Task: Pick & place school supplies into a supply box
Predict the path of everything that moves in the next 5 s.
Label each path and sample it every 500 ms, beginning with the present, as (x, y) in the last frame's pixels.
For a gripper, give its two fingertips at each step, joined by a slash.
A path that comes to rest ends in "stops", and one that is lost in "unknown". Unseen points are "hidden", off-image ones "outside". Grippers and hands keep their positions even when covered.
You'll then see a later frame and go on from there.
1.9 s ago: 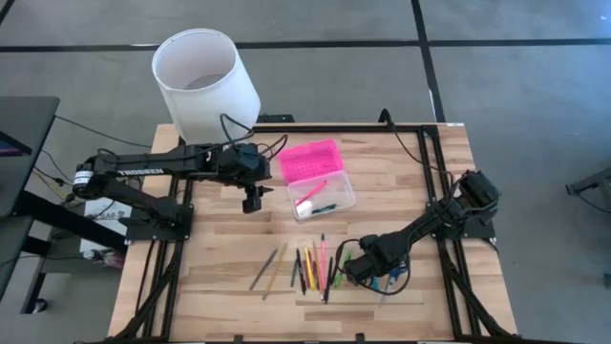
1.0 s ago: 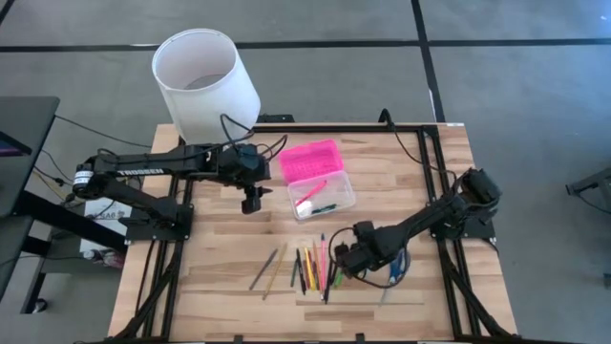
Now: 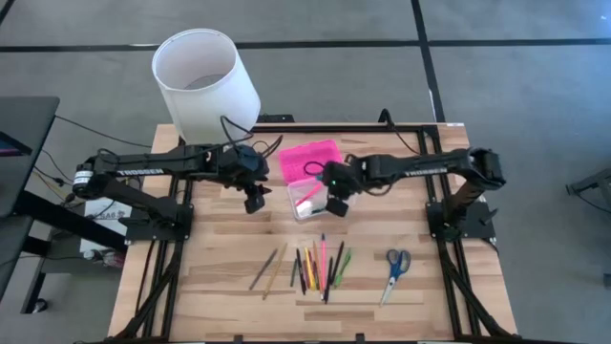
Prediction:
robot's left gripper: (269, 180)/(272, 191) (268, 181)/(273, 190) (267, 178)/(272, 187) (266, 178)/(272, 187) (266, 180)/(272, 189) (267, 180)/(272, 189) (267, 183)/(274, 190) (268, 187)/(272, 197) (263, 159)/(267, 170) (264, 158)/(268, 168) (275, 165)/(280, 174)
robot's right gripper: (333, 189)/(334, 187) (331, 195)/(331, 192) (329, 193)/(330, 189) (326, 193)/(328, 185) (324, 189)/(325, 181) (329, 185)/(331, 176) (339, 196)/(339, 187) (354, 183)/(356, 174) (351, 154)/(354, 146) (351, 151)/(354, 143) (349, 158)/(352, 151)

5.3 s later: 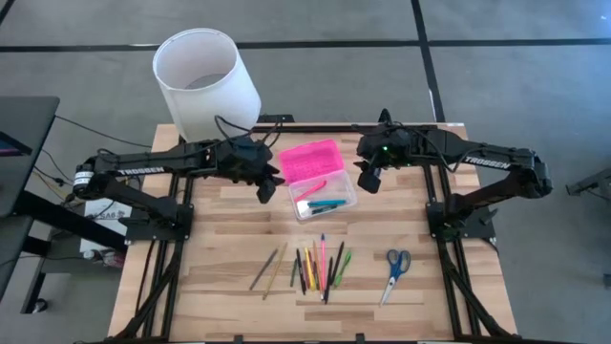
gray pen: (264, 269) (264, 269) (264, 269) (264, 269) hidden hidden hidden (258, 267) (257, 267) (248, 265) (248, 265)
robot's left gripper: (280, 172)/(285, 180) (276, 169)/(280, 179) (269, 196)/(273, 205) (265, 241)/(270, 249) (263, 262)/(268, 271) (262, 260)/(267, 269) (262, 256)/(267, 265) (256, 258)/(262, 265) (251, 257)/(258, 265) (252, 251)/(258, 259) (248, 261)/(254, 268)
robot's right gripper: (355, 163)/(357, 156) (351, 164)/(354, 157) (349, 172)/(352, 165) (352, 191)/(354, 183) (353, 194)/(354, 185) stops

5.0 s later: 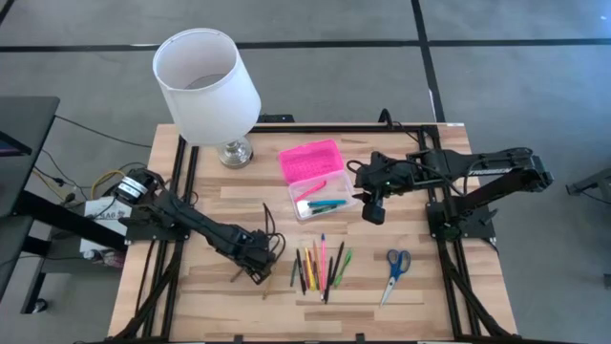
gray pen: (248, 265) (246, 263) (255, 261) (282, 238) (309, 200) (314, 192) stops
robot's left gripper: (248, 261)/(254, 268) (249, 262)/(250, 263) (261, 259)/(261, 260) (288, 234)/(288, 234) (313, 186)/(313, 187) (324, 185)/(324, 185) (324, 181)/(325, 181) (320, 181)/(322, 184) (318, 180)/(322, 187) (305, 194)/(308, 203) (282, 218)/(284, 228)
robot's right gripper: (354, 197)/(355, 188) (354, 197)/(355, 188) (354, 197)/(355, 188) (354, 201)/(355, 192) (354, 206)/(355, 197) (353, 199)/(354, 191) (355, 205)/(357, 197) (353, 205)/(355, 197) (353, 206)/(355, 197) (357, 209)/(359, 202) (357, 211)/(360, 204)

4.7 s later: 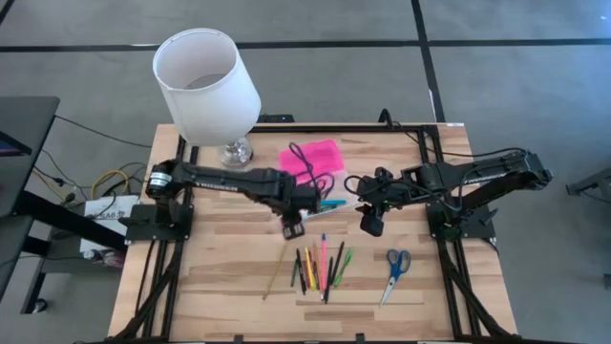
robot's left gripper: (292, 206)/(294, 216) (279, 222)/(280, 233) (270, 227)/(272, 238) (264, 237)/(266, 247) (265, 234)/(267, 244) stops
robot's right gripper: (357, 210)/(359, 202) (357, 218)/(361, 211) (362, 231)/(368, 228) (355, 251)/(362, 249) (339, 264)/(346, 264) (344, 268)/(348, 268) (344, 269)/(347, 269) (342, 269)/(345, 269) (342, 268)/(345, 268) (347, 268)/(354, 268) (354, 269)/(358, 268)

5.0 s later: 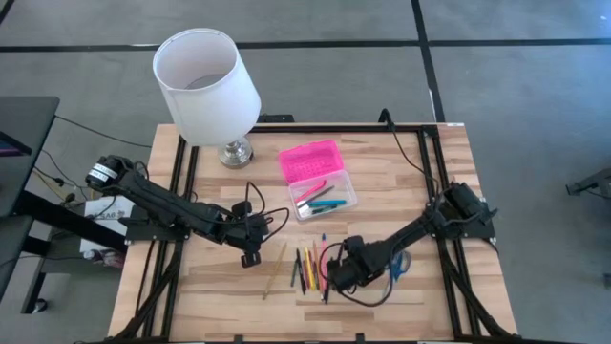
robot's left gripper: (262, 232)/(264, 241) (262, 232)/(265, 241) (262, 232)/(265, 241) (255, 231)/(260, 239) (253, 232)/(258, 239) (254, 232)/(259, 239) (254, 231)/(259, 239) (259, 236)/(265, 243) (268, 254)/(273, 261) (274, 260)/(279, 265) (275, 264)/(281, 270)
robot's right gripper: (354, 269)/(358, 268) (361, 258)/(365, 257) (359, 251)/(361, 248) (354, 242)/(355, 239) (350, 238)/(351, 234) (349, 238)/(350, 235) (350, 241)/(351, 237) (353, 239)/(355, 236) (355, 237)/(356, 233) (364, 231)/(365, 228) (364, 232)/(365, 229)

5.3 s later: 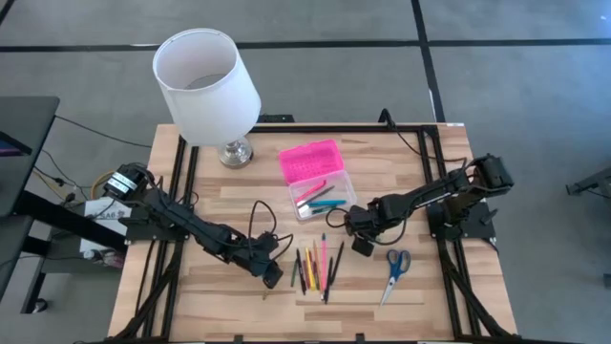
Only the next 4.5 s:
black pen: (337, 263) (337, 263) (337, 263) (338, 267) (340, 276) stops
robot's right gripper: (363, 233)/(365, 230) (363, 234)/(365, 231) (365, 237)/(365, 237) (368, 247)/(368, 247) (368, 245)/(368, 244) (365, 250)/(363, 246) (364, 252)/(362, 247) (365, 249)/(365, 246) stops

